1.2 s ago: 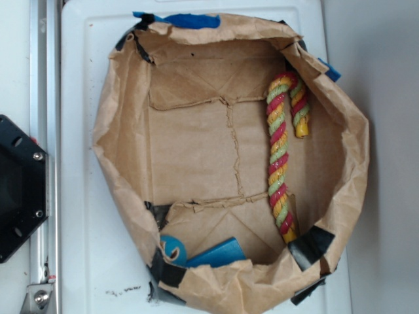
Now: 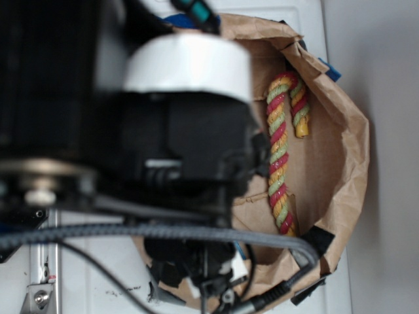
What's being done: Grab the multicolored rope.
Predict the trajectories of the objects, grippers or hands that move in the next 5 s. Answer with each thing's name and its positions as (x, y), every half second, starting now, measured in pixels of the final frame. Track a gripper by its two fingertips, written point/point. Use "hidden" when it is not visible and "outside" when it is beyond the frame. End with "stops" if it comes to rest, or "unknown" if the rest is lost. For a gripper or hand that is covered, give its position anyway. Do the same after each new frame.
robot's right gripper: (177, 140)/(217, 225) (182, 181)/(220, 256) (198, 152)/(254, 203) (217, 158)/(280, 185) (224, 148)/(283, 170) (226, 147)/(284, 169) (234, 143)/(292, 163) (260, 127)/(316, 141) (261, 129)/(315, 144) (268, 133)/(310, 145) (274, 139)/(302, 147)

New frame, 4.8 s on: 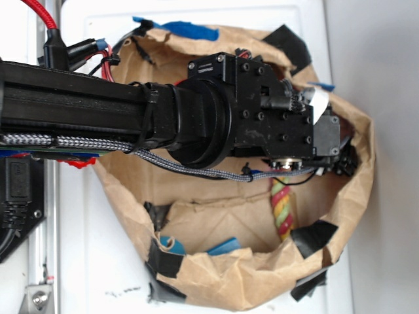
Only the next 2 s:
multicolored twisted rope: (282, 147) (262, 158) (240, 159) (216, 144) (202, 134)
robot's right gripper: (274, 135)/(306, 144) (259, 146)/(286, 154) (233, 166)/(259, 182) (207, 166)/(236, 185) (181, 129)/(214, 146)

